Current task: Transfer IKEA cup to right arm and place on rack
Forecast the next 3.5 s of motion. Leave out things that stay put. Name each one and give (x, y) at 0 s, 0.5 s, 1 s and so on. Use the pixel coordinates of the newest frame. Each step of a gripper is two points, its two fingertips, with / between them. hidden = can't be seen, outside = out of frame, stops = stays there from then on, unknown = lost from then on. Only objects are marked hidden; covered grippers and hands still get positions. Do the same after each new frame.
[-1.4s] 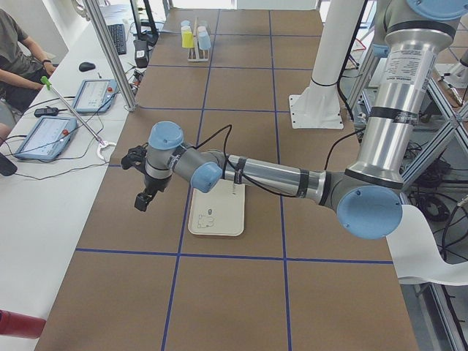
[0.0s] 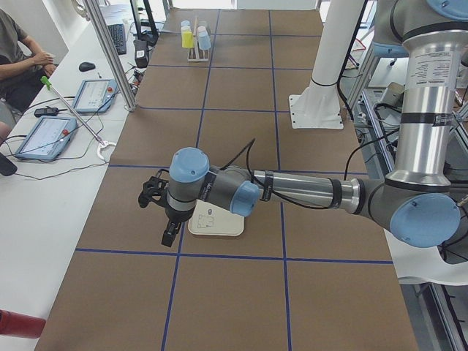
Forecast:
robot's left gripper: (168, 242)/(180, 217) (178, 244)/(190, 220) (181, 243)/(192, 219) stops

